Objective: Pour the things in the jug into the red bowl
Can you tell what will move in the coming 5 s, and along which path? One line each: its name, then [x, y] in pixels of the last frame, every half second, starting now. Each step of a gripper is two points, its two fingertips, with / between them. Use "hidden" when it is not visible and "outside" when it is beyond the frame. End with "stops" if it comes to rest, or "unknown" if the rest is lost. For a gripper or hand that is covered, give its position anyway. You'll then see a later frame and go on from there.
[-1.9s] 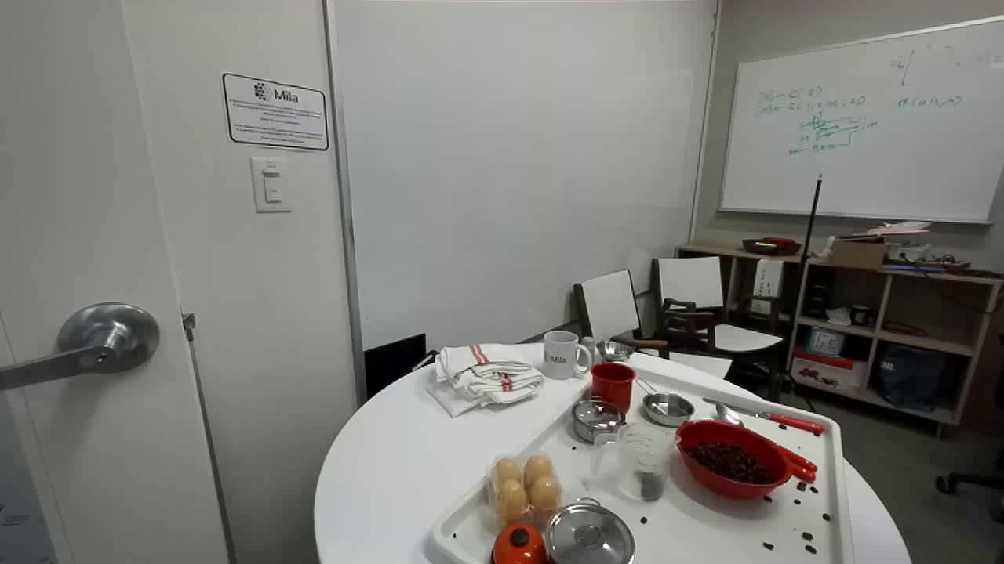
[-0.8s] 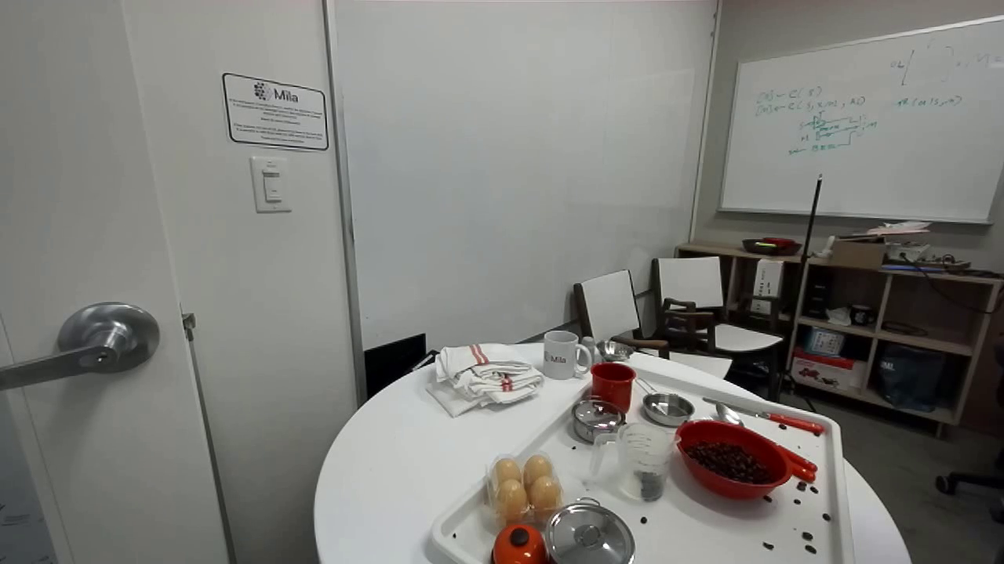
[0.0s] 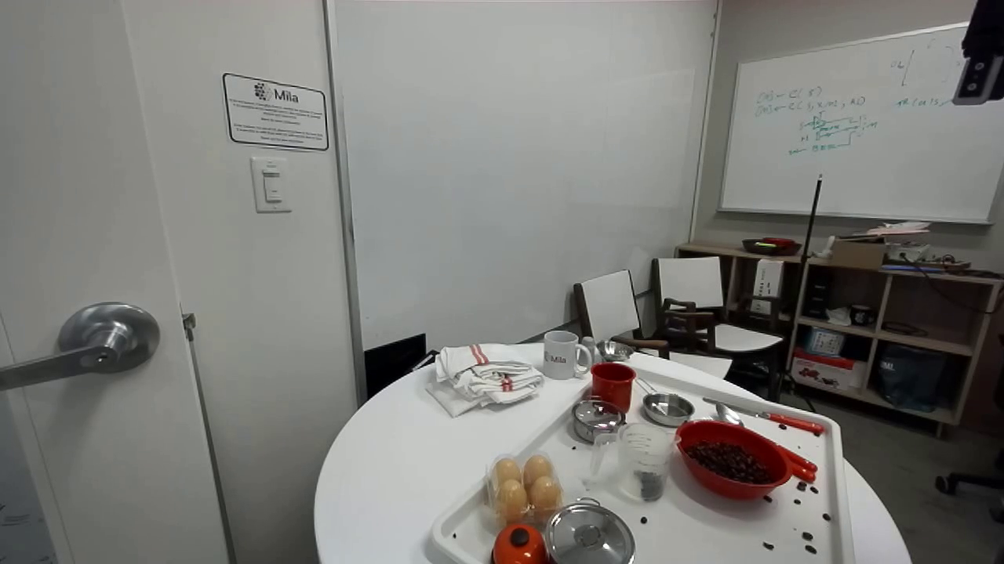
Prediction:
gripper: [983, 98]/[962, 104] [961, 115]/[977, 135] [867, 155]/[849, 183] [835, 165]/[814, 188] [707, 155]/[686, 166] [652, 183]/[610, 190] [613, 247]/[557, 252] [607, 259]/[548, 261] [605, 297]/[544, 294] [615, 348]/[564, 339] [620, 366]/[578, 350]

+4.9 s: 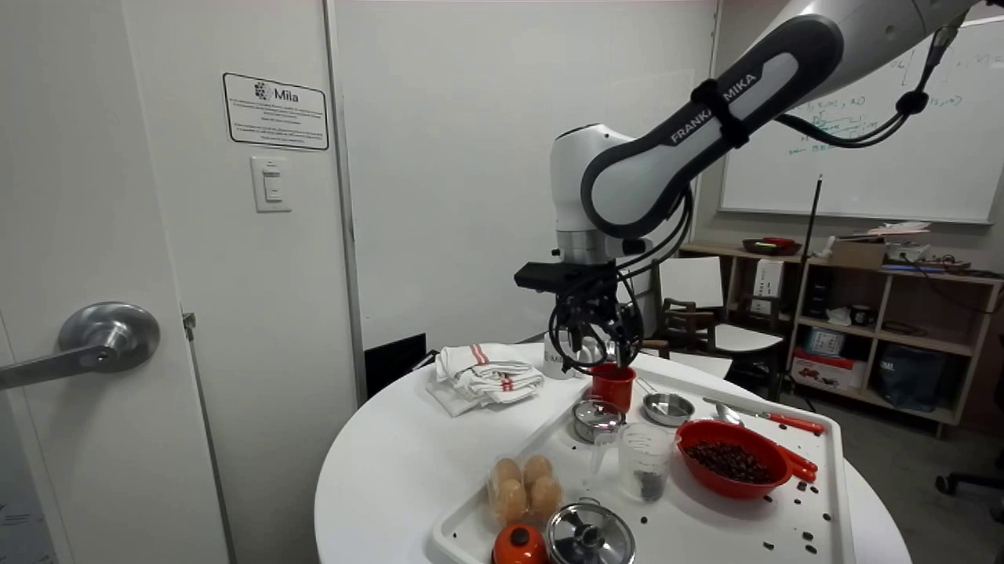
gripper: [621, 365]/[578, 350] [628, 366]/[592, 345] [654, 391]/[623, 361] [655, 392]/[639, 365] [613, 393]/[603, 367] [606, 404]/[596, 374] [617, 429]/[604, 396] [624, 452]/[611, 420] [630, 460]/[616, 433] [628, 452]/[610, 420] [630, 443]/[618, 415]

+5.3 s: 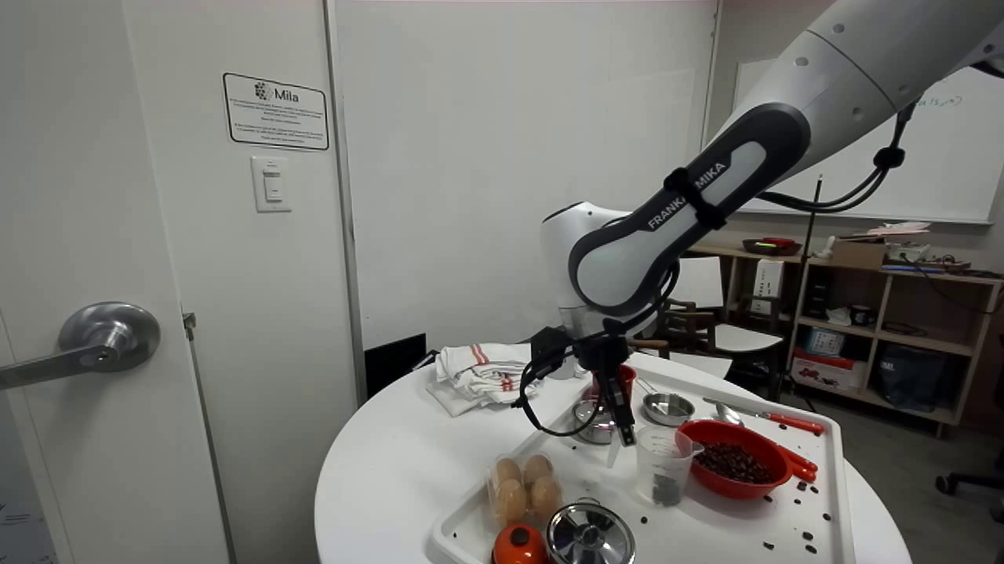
clear plastic measuring jug: [660, 465] [658, 463] [653, 451] [651, 399] [660, 380] [656, 380] [643, 387] [668, 398] [681, 416] [686, 413] [670, 400]
small portion of dark beans: [667, 492] [666, 488] [659, 473] [658, 423] [664, 404] [657, 402] [640, 409] [664, 422] [673, 439] [677, 435] [666, 422]
gripper: [630, 443]/[620, 422] [625, 442]/[621, 434] [621, 428]/[617, 419] [618, 379]/[613, 372] [642, 352]/[637, 346] [636, 352]/[630, 347] [628, 352]/[620, 348] [663, 362]/[653, 359] [669, 374]/[658, 371] [693, 374]/[683, 372] [679, 362]/[670, 359]

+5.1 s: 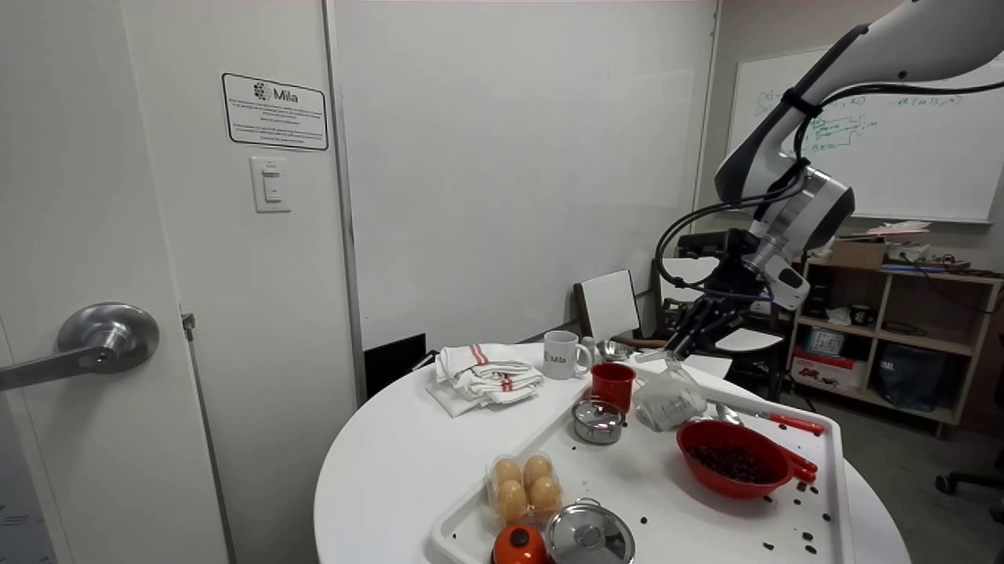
clear plastic measuring jug: [667, 398] [673, 405] [689, 406] [716, 383] [740, 346] [743, 336] [740, 322] [746, 308] [751, 302] [720, 324] [683, 351]
small portion of dark beans: [664, 420] [668, 427] [681, 430] [708, 408] [731, 373] [734, 361] [737, 347] [755, 347] [734, 447] [731, 461] [731, 461]
gripper: [678, 361]/[669, 358] [681, 365]/[672, 361] [697, 376]/[686, 373] [724, 338]/[711, 339] [746, 309]/[731, 312] [749, 301]/[732, 305] [747, 289]/[731, 293] [753, 277]/[736, 281] [757, 271]/[740, 276] [751, 280]/[734, 284] [700, 321]/[686, 323]

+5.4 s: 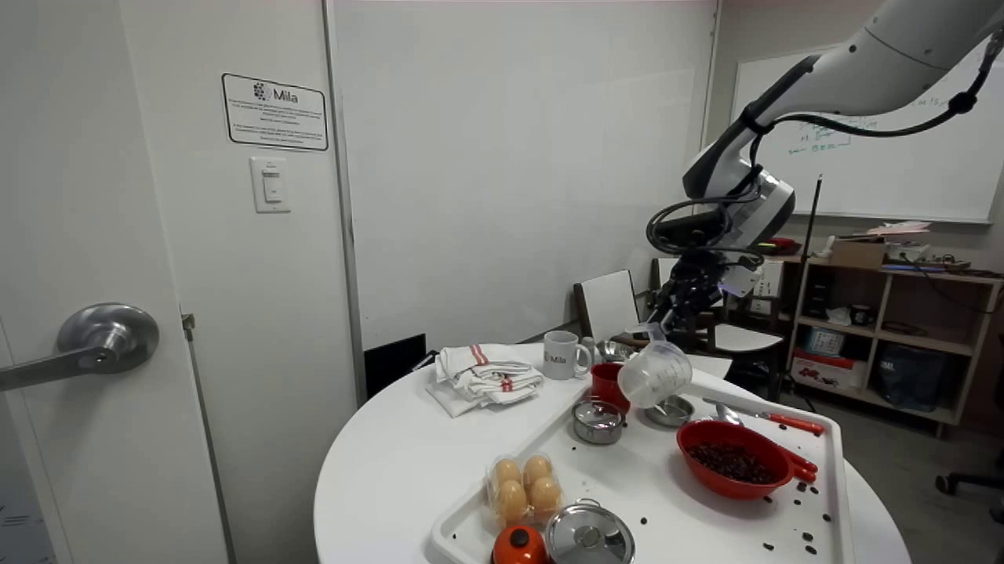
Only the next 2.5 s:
clear plastic measuring jug: [654, 373] [637, 395] [628, 409] [615, 415] [623, 425] [638, 443]
gripper: [665, 334]/[653, 334] [641, 362]/[629, 360] [630, 376]/[617, 373] [614, 384]/[602, 378] [624, 404]/[610, 399] [636, 416]/[623, 411]

